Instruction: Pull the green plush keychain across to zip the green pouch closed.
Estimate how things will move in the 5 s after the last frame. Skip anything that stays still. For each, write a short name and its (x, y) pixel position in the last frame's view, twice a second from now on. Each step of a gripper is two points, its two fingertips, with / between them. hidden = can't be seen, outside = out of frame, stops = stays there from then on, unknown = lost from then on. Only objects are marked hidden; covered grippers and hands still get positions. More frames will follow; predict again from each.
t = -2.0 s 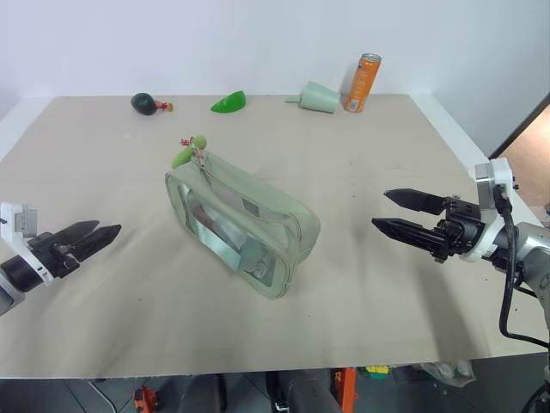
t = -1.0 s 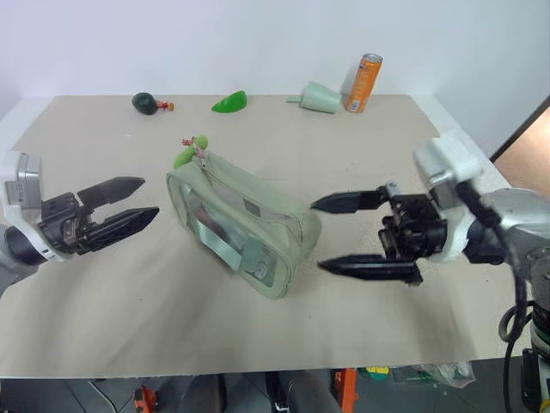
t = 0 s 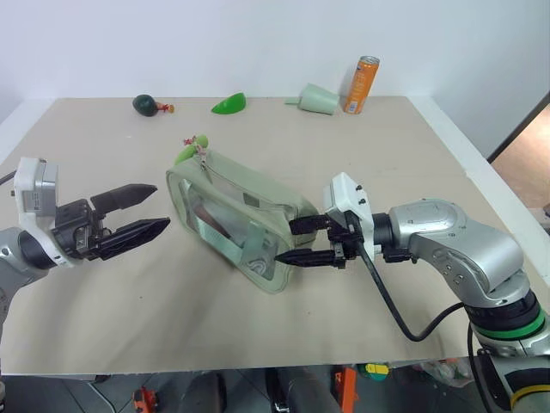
green zippered pouch: (242, 220) (251, 212) (263, 214) (264, 219) (269, 227) (272, 229) (275, 229) (275, 231) (273, 231) stops
green plush keychain: (192, 150) (180, 164) (175, 197) (180, 196) (189, 195) (191, 194) (195, 194) (197, 196) (193, 197) (190, 196) (195, 190)
left gripper: (157, 188)/(171, 219) (158, 186)/(172, 217) (158, 184)/(171, 214) (160, 180)/(174, 211) (172, 175)/(183, 209) (181, 177)/(190, 215) (192, 183)/(198, 222) (203, 185)/(208, 226) (192, 164)/(196, 204) (159, 171)/(172, 193) (167, 179)/(180, 191)
right gripper: (284, 227)/(274, 258) (311, 210)/(301, 231) (336, 202)/(327, 216) (328, 205)/(324, 223) (324, 209)/(329, 237) (327, 181)/(342, 236) (346, 199)/(354, 255) (344, 225)/(346, 248) (342, 232)/(340, 243) (339, 228)/(336, 238) (338, 226)/(335, 236)

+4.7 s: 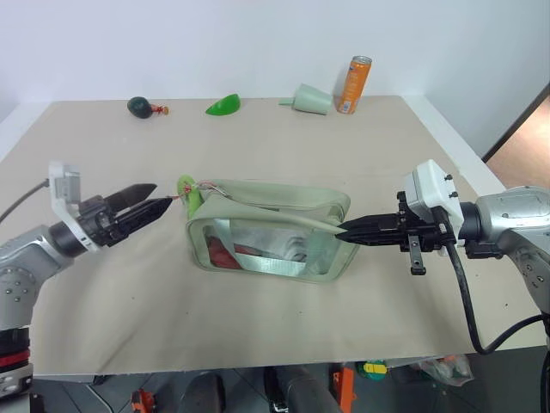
green zippered pouch: (270, 231) (270, 231) (270, 231) (270, 231) (270, 231) (270, 231) (270, 231) (272, 232) (275, 233) (280, 234) (282, 234)
green plush keychain: (190, 196) (198, 186) (205, 176) (218, 172) (243, 189) (246, 190) (246, 191) (246, 193) (247, 194) stops
left gripper: (157, 185)/(173, 199) (174, 175)/(185, 186) (190, 165)/(198, 172) (209, 162)/(214, 167) (223, 174)/(230, 185) (191, 165)/(203, 183) (185, 214)/(194, 232) (199, 215)/(205, 222) (202, 215)/(209, 220) (206, 216)/(212, 220) (207, 217)/(214, 221)
right gripper: (338, 226)/(335, 236) (338, 226)/(335, 236) (338, 226)/(335, 236) (338, 226)/(334, 236) (337, 225)/(334, 234) (337, 225)/(334, 234) (337, 225)/(334, 234) (337, 225)/(334, 236) (347, 194)/(342, 222) (336, 153)/(330, 200) (284, 157)/(283, 205)

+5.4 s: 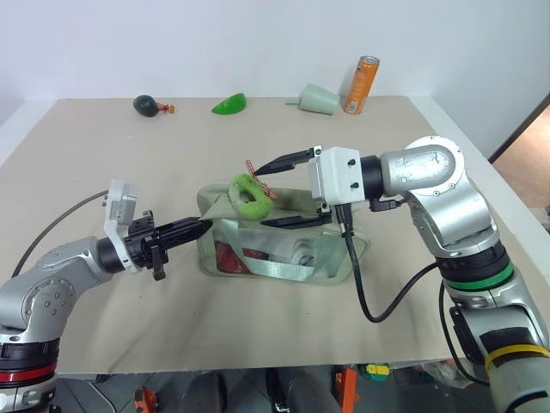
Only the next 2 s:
green plush keychain: (251, 195) (250, 192) (257, 183) (396, 187) (389, 238)
right gripper: (253, 174)/(260, 223) (243, 187)/(247, 213) (260, 184)/(262, 197) (391, 185)/(392, 193) (382, 234)/(381, 243)

